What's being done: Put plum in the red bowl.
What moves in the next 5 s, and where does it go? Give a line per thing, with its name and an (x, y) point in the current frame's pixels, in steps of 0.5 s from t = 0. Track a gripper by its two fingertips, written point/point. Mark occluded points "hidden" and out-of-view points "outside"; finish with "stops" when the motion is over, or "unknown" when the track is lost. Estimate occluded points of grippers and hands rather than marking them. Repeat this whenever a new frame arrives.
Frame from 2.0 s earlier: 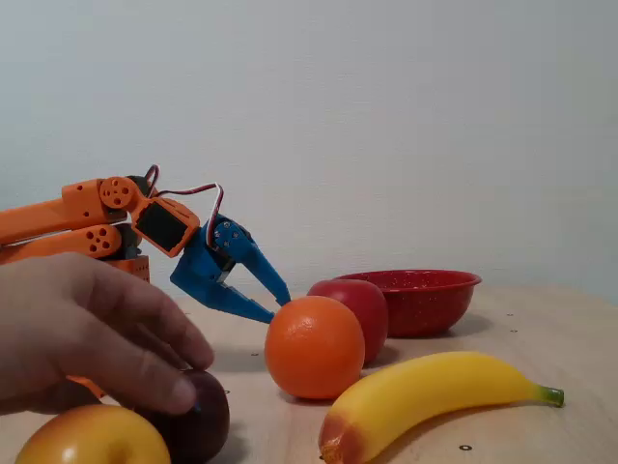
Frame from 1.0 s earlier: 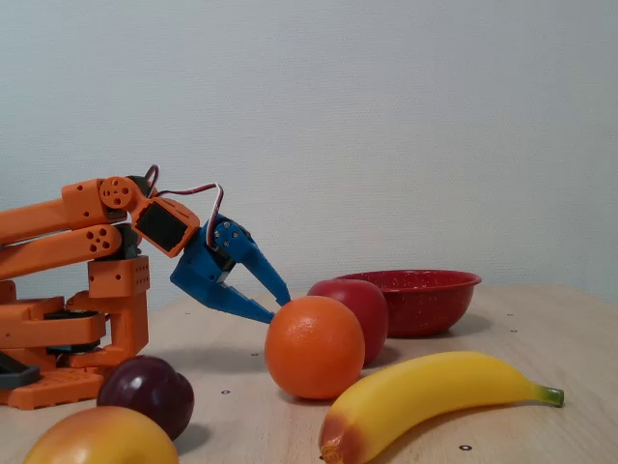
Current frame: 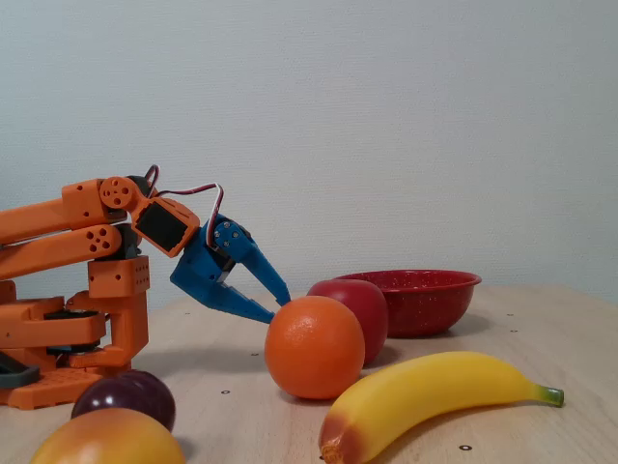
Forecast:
dark purple plum: (124, 414) (118, 414) (113, 415) (76, 413) (124, 413) (152, 405) (144, 405) (119, 412) (100, 414) (107, 413) (109, 413)
gripper: (277, 367)/(277, 367) (277, 367)/(277, 367) (277, 367)/(277, 367) (277, 367)/(277, 367) (277, 367)/(277, 367) (277, 367)/(277, 367) (277, 367)/(277, 367) (277, 367)/(277, 367) (277, 367)/(277, 367) (272, 368)/(272, 368) (268, 316)/(268, 316)

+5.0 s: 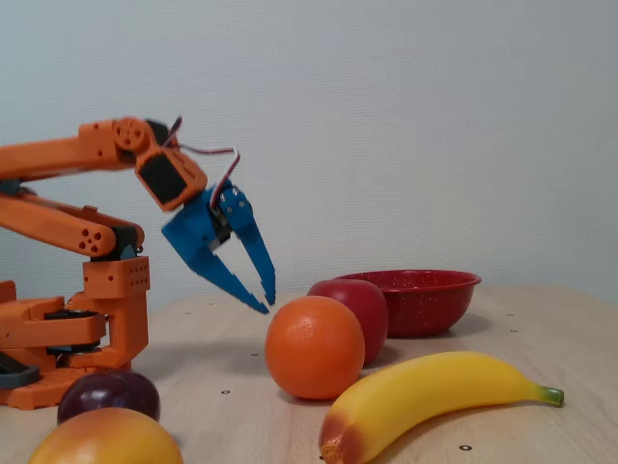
gripper: (268, 316)/(268, 316) (236, 280)/(236, 280) (171, 292)/(171, 292) (117, 313)/(130, 313) (100, 332)/(175, 332) (58, 347)/(157, 353) (49, 362)/(150, 372) (48, 380)/(152, 391) (48, 398)/(153, 409) (50, 411)/(155, 421) (50, 419)/(156, 428)

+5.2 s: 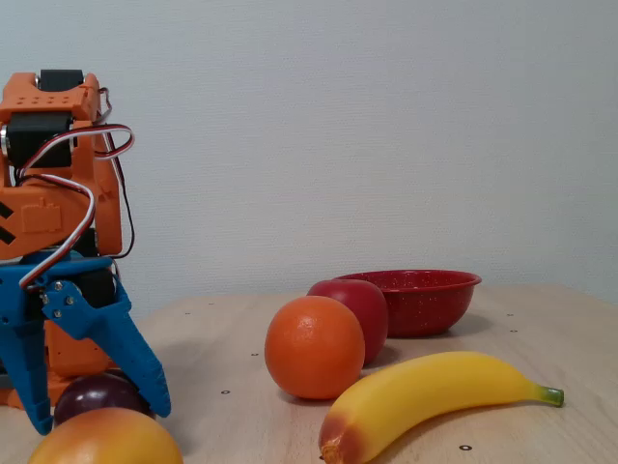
dark purple plum: (105, 413) (109, 414) (91, 412) (108, 367) (179, 218) (310, 167) (362, 160) (374, 179) (385, 225) (397, 272) (410, 298)
gripper: (50, 425)/(156, 436) (51, 429)/(159, 437) (64, 434)/(138, 439) (60, 399)/(136, 403) (148, 248)/(236, 236) (308, 206)/(376, 186) (340, 179)/(382, 156) (379, 214)/(409, 192) (377, 280)/(406, 264) (383, 314)/(408, 299) (391, 295)/(425, 269)

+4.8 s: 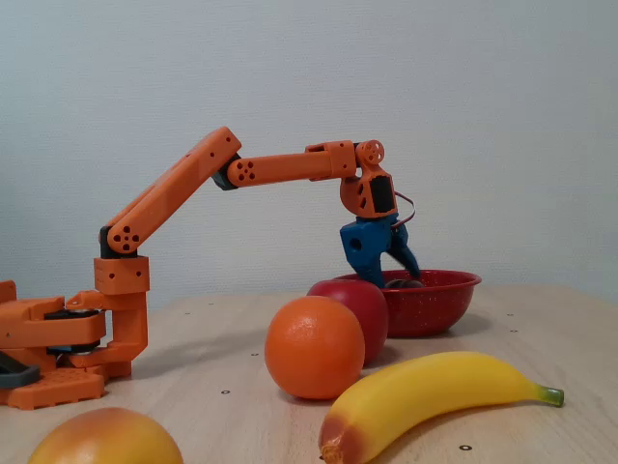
dark purple plum: (404, 300) (421, 296) (420, 298) (408, 300) stops
gripper: (384, 308)/(418, 286) (390, 283)/(409, 268) (384, 230)/(384, 230) (362, 204)/(362, 204) (315, 205)/(315, 205) (264, 271)/(264, 271) (273, 311)/(273, 311) (285, 352)/(285, 352) (283, 357)/(283, 357) stops

